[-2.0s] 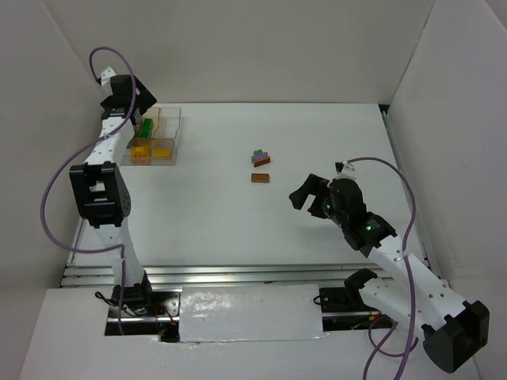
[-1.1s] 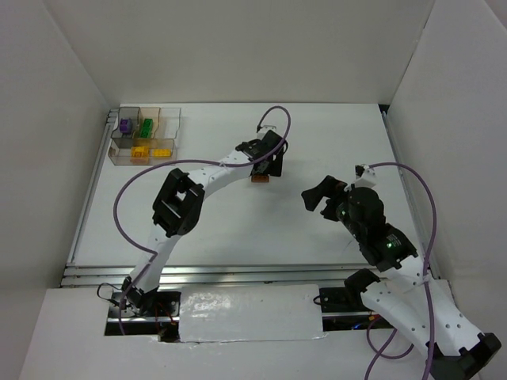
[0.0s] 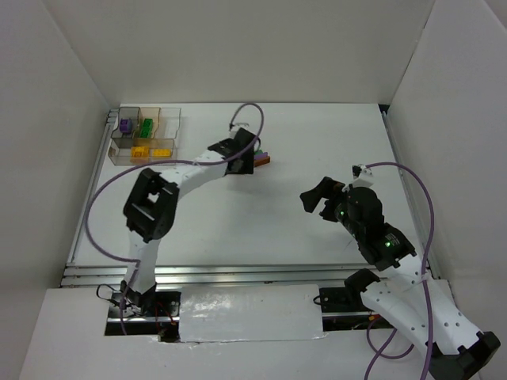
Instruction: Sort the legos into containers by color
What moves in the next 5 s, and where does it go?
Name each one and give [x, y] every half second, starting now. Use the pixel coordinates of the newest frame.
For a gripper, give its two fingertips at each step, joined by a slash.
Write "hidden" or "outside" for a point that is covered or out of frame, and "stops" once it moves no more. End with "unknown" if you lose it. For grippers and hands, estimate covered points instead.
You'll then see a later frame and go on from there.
small green lego brick: [258, 153] [258, 153] [258, 153] [258, 153] [258, 153] hidden hidden hidden [271, 184] hidden hidden
purple lego brick: [260, 157] [260, 157] [260, 157] [260, 157] [260, 157] hidden hidden hidden [274, 189] hidden hidden
long brown lego plate: [261, 161] [261, 161] [261, 161] [261, 161] [261, 161] [261, 161] [261, 163] [262, 167] [275, 192] hidden hidden
left gripper: [250, 173]/[230, 173] [175, 99]/[165, 96] [176, 114]/[166, 120] [178, 111]/[163, 119] [237, 124]/[236, 119] [261, 153]/[256, 145] [264, 168]/[255, 160] [260, 172]/[255, 164] [272, 196]/[269, 185] [278, 213]/[275, 201] [280, 222]/[278, 210]
right gripper: [305, 207]/[322, 215] [301, 209]/[318, 217] [299, 211]/[315, 217] [298, 211]/[315, 217] [301, 209]/[319, 217] [301, 211]/[319, 218] [300, 212]/[318, 219] [300, 212]/[318, 219] [287, 198]/[304, 212] [280, 206]/[291, 217] [276, 212]/[281, 221]

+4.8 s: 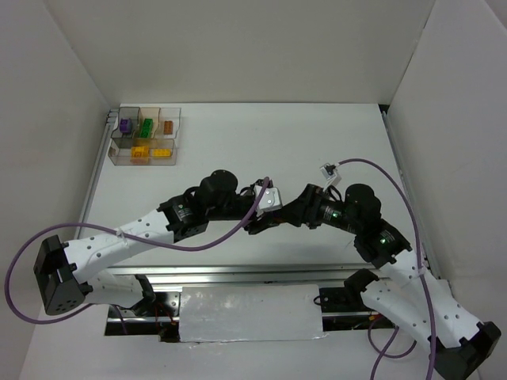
small green lego brick: hidden hidden hidden [271, 216] [270, 224] [270, 223] [270, 222] [265, 216] [258, 208] [223, 169] hidden
purple lego brick: hidden hidden hidden [273, 223] [274, 229] [274, 229] [272, 229] [270, 229] [269, 230] [269, 215] [269, 212]
long brown lego plate: hidden hidden hidden [276, 230] [277, 237] [277, 237] [275, 237] [273, 237] [273, 238] [271, 223] [271, 219]
left gripper: [280, 222]/[278, 210] [279, 222]/[277, 210] [273, 216]/[261, 185] [269, 213]/[257, 184] [268, 228]/[264, 202] [269, 233]/[268, 213] [272, 229]/[272, 218] [266, 223]/[267, 213] [259, 215]/[260, 206] [207, 160]/[208, 154] [158, 122]/[153, 116]
right gripper: [277, 211]/[284, 221] [274, 212]/[278, 221] [275, 212]/[274, 221] [279, 215]/[274, 227] [279, 219]/[277, 234] [279, 219]/[276, 235] [277, 219]/[274, 234] [275, 221]/[273, 235] [274, 222]/[272, 237] [275, 209]/[270, 221] [274, 207]/[268, 217]

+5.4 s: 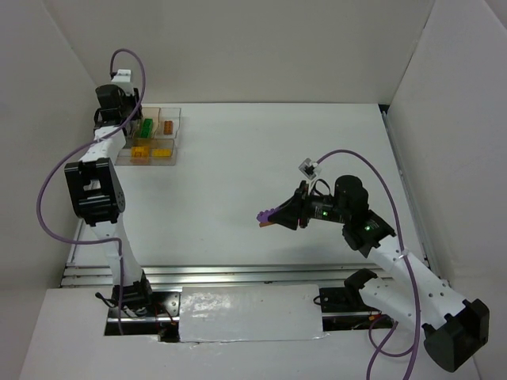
purple lego brick: [269, 215] [267, 215] [266, 216] [266, 216] [266, 216] [264, 215] [265, 221] [261, 221] [257, 227] stops
long brown lego plate: [270, 222] [269, 222] [269, 223] [269, 223] [268, 223] [266, 223] [267, 230] [264, 230] [261, 235] stops
left gripper: [139, 120]/[137, 113] [151, 127]/[147, 123] [156, 128]/[148, 125] [150, 130]/[146, 125] [151, 126]/[141, 120] [158, 108]/[140, 83] [233, 182]/[222, 167] [252, 239]/[249, 222] [257, 234]/[257, 223] stops
right gripper: [273, 210]/[268, 219] [272, 211]/[266, 219] [271, 211]/[266, 220] [271, 211]/[266, 220] [271, 211]/[265, 220] [270, 210]/[264, 219] [271, 212]/[267, 226] [268, 211]/[264, 227] [264, 216]/[260, 232] [262, 218]/[261, 235] [258, 215]/[260, 239]

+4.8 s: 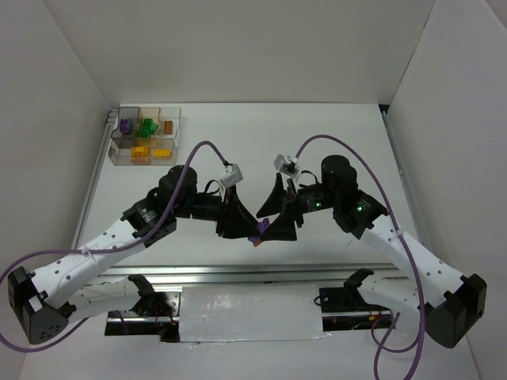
right gripper: [256, 215]/[261, 238] [263, 213]/[260, 239] [265, 212]/[259, 233] stops

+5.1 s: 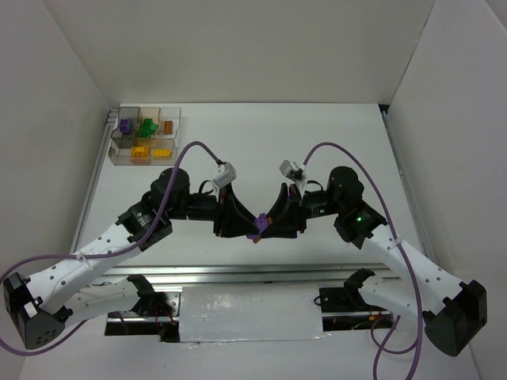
purple lego brick: [257, 226] [256, 225] [250, 216] [201, 143] hidden hidden hidden hidden [128, 127] stops
long brown lego plate: [262, 230] [262, 230] [266, 234] [269, 215] [271, 207] [270, 211] [268, 214] [267, 214] [267, 214] [267, 211] [268, 205]
left gripper: [258, 232]/[257, 221] [257, 231]/[256, 220] [251, 221]/[251, 210] [200, 152]/[202, 139] [157, 117]/[150, 113] [135, 127]/[128, 125] [132, 136]/[125, 133] [133, 135]/[125, 132] [132, 128]/[120, 126] [163, 146]/[152, 140] [223, 189]/[216, 175]
right gripper: [267, 216]/[261, 236] [266, 216]/[260, 236] [269, 224]/[265, 240] [270, 210]/[265, 221] [271, 204]/[267, 211] [269, 208]/[265, 214] [266, 211]/[262, 217] [266, 211]/[262, 218] [265, 211]/[261, 217] [267, 207]/[263, 215] [271, 200]/[265, 210]

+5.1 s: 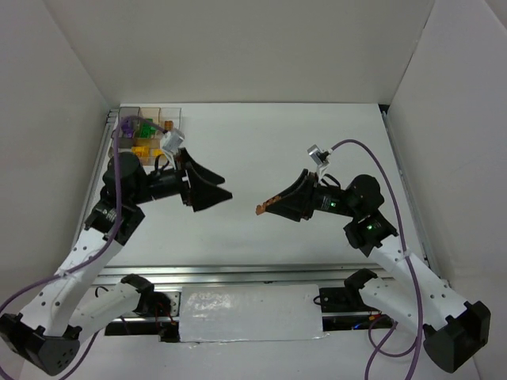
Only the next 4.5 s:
long brown lego plate: [269, 204] [263, 207] [263, 207] [257, 197] [248, 183] hidden hidden hidden hidden [170, 138]
left gripper: [232, 196]/[225, 180] [254, 227]/[252, 207] [262, 226]/[257, 209] [257, 212]/[252, 201] [239, 188]/[233, 179] [179, 138]/[174, 134] [171, 134]/[166, 132] [167, 134]/[159, 133] [164, 123]/[152, 110] [160, 108]/[148, 77]
right gripper: [272, 199]/[265, 210] [267, 200]/[261, 213] [267, 200]/[261, 215] [276, 193]/[268, 204] [289, 183]/[280, 191] [290, 188]/[288, 192] [286, 196]/[284, 199] stops

